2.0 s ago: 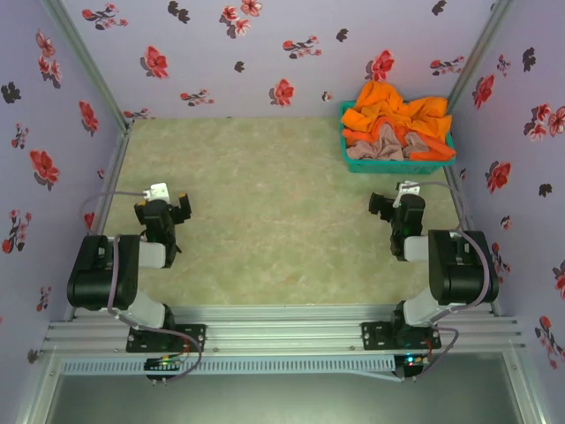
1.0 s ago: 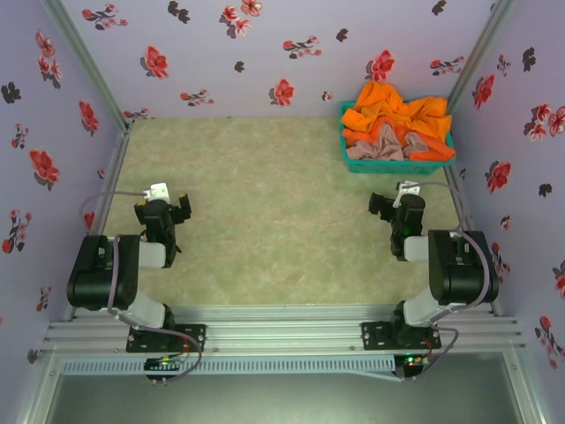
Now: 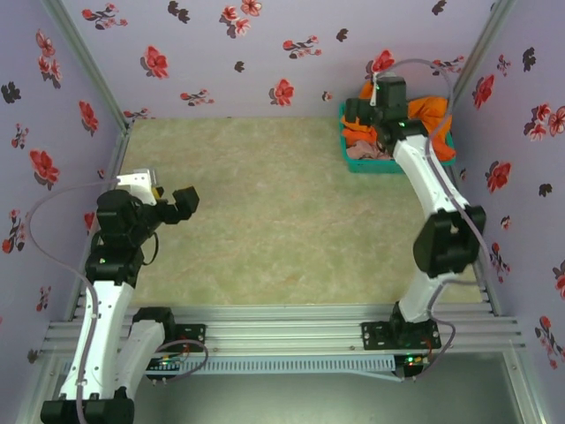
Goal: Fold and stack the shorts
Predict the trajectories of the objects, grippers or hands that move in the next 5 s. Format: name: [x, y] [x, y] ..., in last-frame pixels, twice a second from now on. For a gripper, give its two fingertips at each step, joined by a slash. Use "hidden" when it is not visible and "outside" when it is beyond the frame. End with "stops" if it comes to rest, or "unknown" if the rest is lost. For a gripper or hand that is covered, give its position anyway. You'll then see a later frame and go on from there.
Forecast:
orange drawstring shorts: [397, 109] [399, 109] [400, 110] [402, 109] [376, 95] [264, 126] [248, 185] [250, 198] [250, 198] [250, 197] [263, 201]
robot's left gripper: [163, 189]/[193, 187] [175, 202]/[203, 205] [177, 206]/[205, 208] [177, 206]/[205, 208] [177, 206]/[205, 208] [173, 205]/[201, 208] [159, 200]/[188, 198] [185, 220]/[206, 205] [161, 215]/[176, 191] stops
robot's right gripper: [355, 106]/[387, 108] [346, 109]/[368, 109] [357, 113]/[357, 113] [359, 80]/[359, 80] [338, 30]/[338, 30] [255, 49]/[255, 49] [299, 184]/[299, 184] [315, 196]/[336, 182] [239, 234]/[254, 212] [237, 239]/[244, 227] [262, 203]/[262, 203]

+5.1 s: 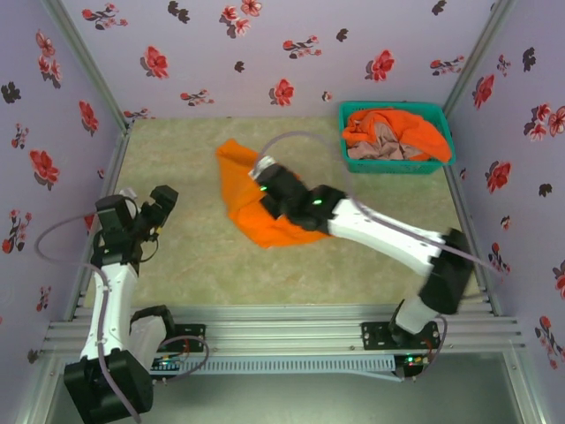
orange drawstring shorts: [267, 201] [271, 203] [275, 205] [275, 205] [275, 205] [274, 200] [265, 166] [232, 101] [240, 179] [241, 195] [241, 195]
robot's left gripper: [162, 216]/[174, 192] [201, 213]/[215, 192] [223, 154]/[244, 142] [234, 149]/[254, 144] [237, 152]/[252, 148] [247, 150]/[248, 150] [202, 81]/[203, 81] [138, 64]/[138, 63] [151, 210]/[165, 198] [133, 191]/[158, 171] [157, 218]/[180, 196]
robot's right gripper: [275, 188]/[275, 188] [330, 207]/[330, 207] [326, 234]/[326, 234] [323, 234]/[323, 234] [321, 237]/[321, 237] [320, 235]/[320, 235] [308, 146]/[308, 146] [321, 89]/[321, 89] [293, 242]/[296, 235] [281, 255]/[297, 226] [264, 231]/[293, 226]

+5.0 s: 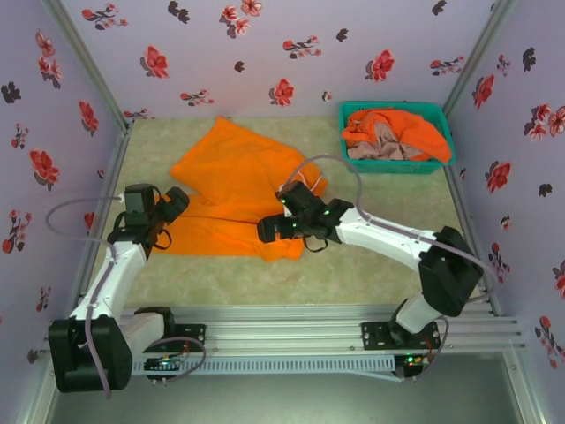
orange drawstring shorts: [241, 195] [245, 199] [250, 199] [256, 200] [258, 200] [258, 199] [255, 214] [255, 215] [254, 217] [254, 217] [236, 209]
robot's left gripper: [158, 218]/[180, 196] [154, 217]/[175, 195] [160, 234]/[180, 212] [169, 251]/[182, 238] [177, 241]/[178, 241] [164, 234]/[164, 233] [147, 237]/[163, 222] [170, 203]/[194, 184] [219, 156]/[239, 140] [216, 172]/[233, 155] [185, 174]/[199, 155]
robot's right gripper: [264, 232]/[292, 226] [271, 249]/[298, 248] [289, 235]/[317, 233] [291, 233]/[319, 231] [294, 234]/[322, 232] [296, 236]/[322, 234] [297, 275]/[316, 268] [294, 270]/[318, 259] [294, 195]/[319, 200] [286, 191]/[310, 197] [272, 175]/[295, 184]

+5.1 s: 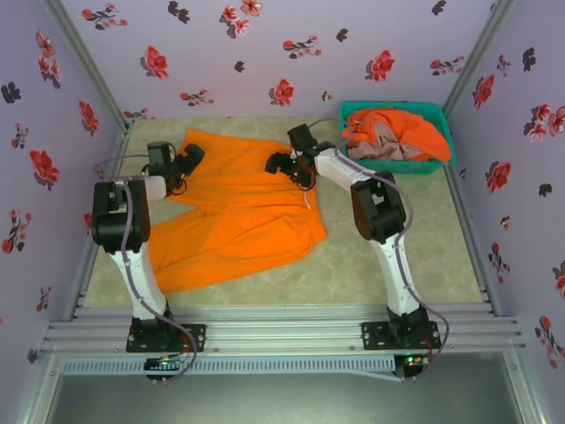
robot's left gripper: [185, 172]/[199, 153] [173, 155]/[190, 134] [190, 201]/[208, 182] [187, 199]/[204, 179] [189, 204]/[207, 184] [188, 201]/[206, 181] [173, 182]/[191, 161] [171, 184]/[189, 163] [168, 180]/[186, 159] [192, 183]/[211, 164] [205, 184]/[223, 166]
robot's right gripper: [271, 171]/[294, 181] [280, 161]/[304, 171] [224, 228]/[248, 216] [205, 261]/[220, 244] [209, 295]/[220, 274] [217, 309]/[226, 280] [183, 296]/[192, 268] [193, 319]/[198, 289] [190, 287]/[198, 255] [246, 204]/[272, 193] [262, 184]/[286, 192]

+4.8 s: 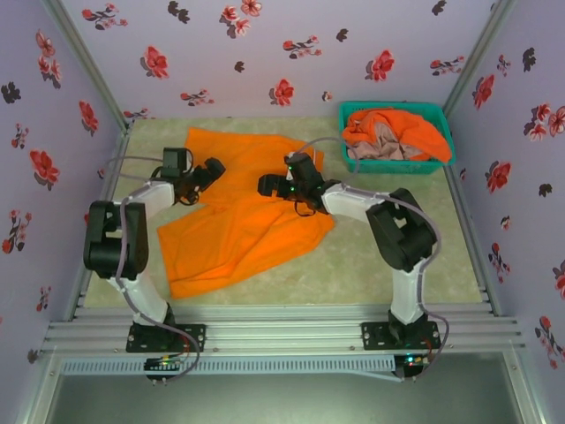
orange drawstring shorts: [239, 207] [239, 205] [242, 191] [242, 188] [242, 188] [242, 188] [242, 188] [243, 190] [245, 192] stops
robot's left gripper: [203, 188]/[221, 170] [208, 176]/[226, 158] [211, 157]/[229, 141] [182, 148]/[204, 130] [166, 248]/[187, 223] [164, 277]/[179, 255] [173, 265]/[180, 256] [177, 255]/[178, 254] [156, 217]/[157, 216] [136, 203]/[136, 203] [165, 152]/[165, 152]
robot's right gripper: [262, 186]/[287, 189] [267, 171]/[288, 184] [270, 161]/[289, 178] [284, 151]/[306, 168] [313, 204]/[335, 220] [317, 215]/[335, 229] [313, 210]/[327, 222] [318, 215]/[319, 216] [320, 204]/[320, 205] [323, 213]/[324, 214] [327, 216]/[328, 216]

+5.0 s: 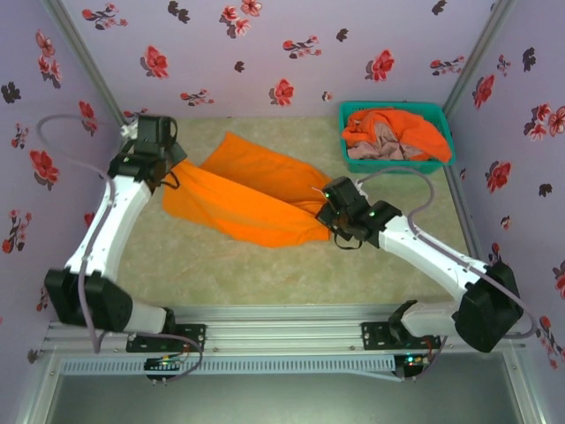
orange drawstring shorts: [247, 193] [256, 190] [263, 189] [262, 189] [264, 190] [263, 205] [262, 215] [262, 215] [267, 216] [279, 219] [337, 222]
robot's left gripper: [164, 153]/[165, 153] [200, 130]/[201, 129] [200, 126]/[224, 113] [206, 149]/[229, 132] [213, 193]/[233, 177] [204, 228]/[225, 210] [196, 208]/[217, 195] [201, 207]/[220, 197] [197, 209]/[217, 198] stops
robot's right gripper: [327, 216]/[328, 217] [337, 206]/[337, 207] [347, 176]/[359, 202] [309, 179]/[327, 201] [310, 185]/[329, 207] [319, 208]/[344, 223] [338, 209]/[368, 217] [333, 224]/[358, 228] [330, 226]/[341, 229] [354, 224]/[355, 224] [412, 190]/[414, 190]

